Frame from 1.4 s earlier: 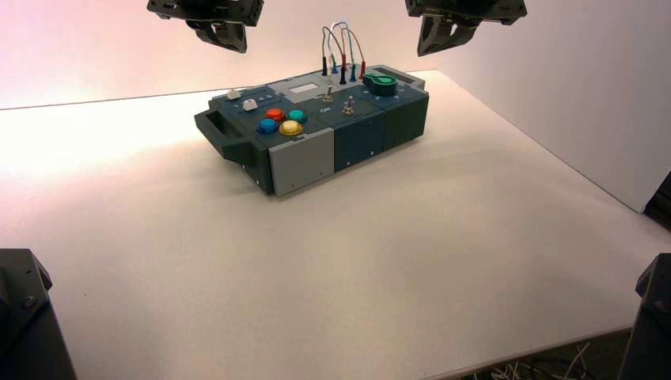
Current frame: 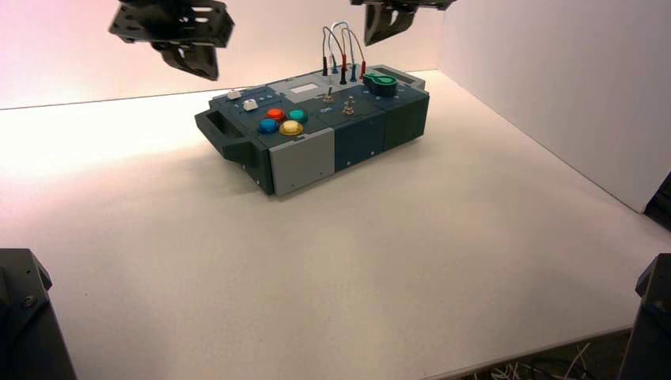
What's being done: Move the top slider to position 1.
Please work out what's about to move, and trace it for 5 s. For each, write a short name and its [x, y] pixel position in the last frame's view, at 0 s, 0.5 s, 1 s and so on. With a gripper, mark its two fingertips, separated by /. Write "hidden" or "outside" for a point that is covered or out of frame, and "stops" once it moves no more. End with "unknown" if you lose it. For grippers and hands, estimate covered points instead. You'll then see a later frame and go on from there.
left gripper: [214, 80]/[217, 80] [205, 83]/[208, 83] [171, 88]/[174, 88] [164, 90]/[167, 90] [159, 89]/[163, 89] [155, 89]/[159, 88] stops
right gripper: [365, 45]/[368, 45] [342, 52]/[345, 52] [294, 64]/[297, 64] [260, 84]/[263, 84] [254, 88]/[258, 88] [249, 91]/[252, 91] [244, 91]/[247, 91] [240, 86]/[243, 86] [237, 81]/[240, 81] [238, 86]/[242, 86] [237, 96]/[240, 96]

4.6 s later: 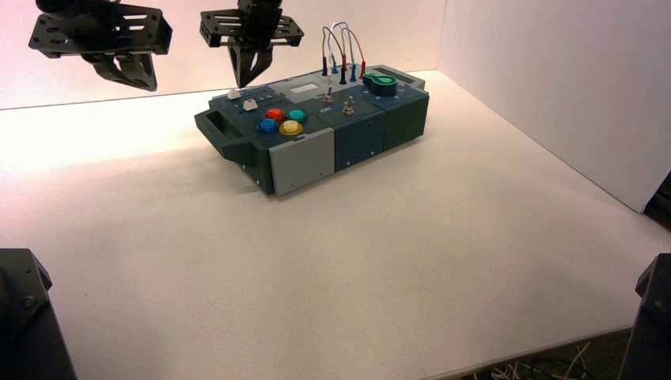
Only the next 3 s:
left gripper: [152, 90]/[155, 90] [152, 90]/[155, 90] [150, 90]/[153, 90] [149, 90]/[152, 90] [149, 90]/[152, 90] [144, 70]/[147, 69] [157, 63]/[160, 62]
right gripper: [239, 88]/[242, 88] [237, 98]/[240, 98] [234, 93]/[237, 93] [238, 83]/[241, 83] [256, 56]/[259, 56] [323, 30]/[326, 30] [354, 28]/[357, 28]

